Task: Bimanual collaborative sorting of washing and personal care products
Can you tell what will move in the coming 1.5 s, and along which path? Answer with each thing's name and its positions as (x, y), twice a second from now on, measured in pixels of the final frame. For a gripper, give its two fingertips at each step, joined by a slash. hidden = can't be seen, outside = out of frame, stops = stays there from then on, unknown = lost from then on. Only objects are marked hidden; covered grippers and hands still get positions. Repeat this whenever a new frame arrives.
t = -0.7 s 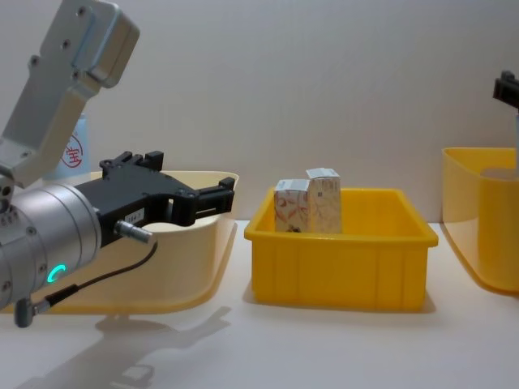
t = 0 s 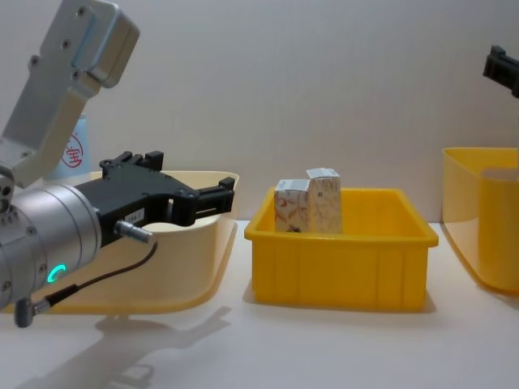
right gripper: (491, 63)/(517, 50) (475, 114)/(517, 101) (460, 159)/(517, 146) (452, 178)/(517, 164)

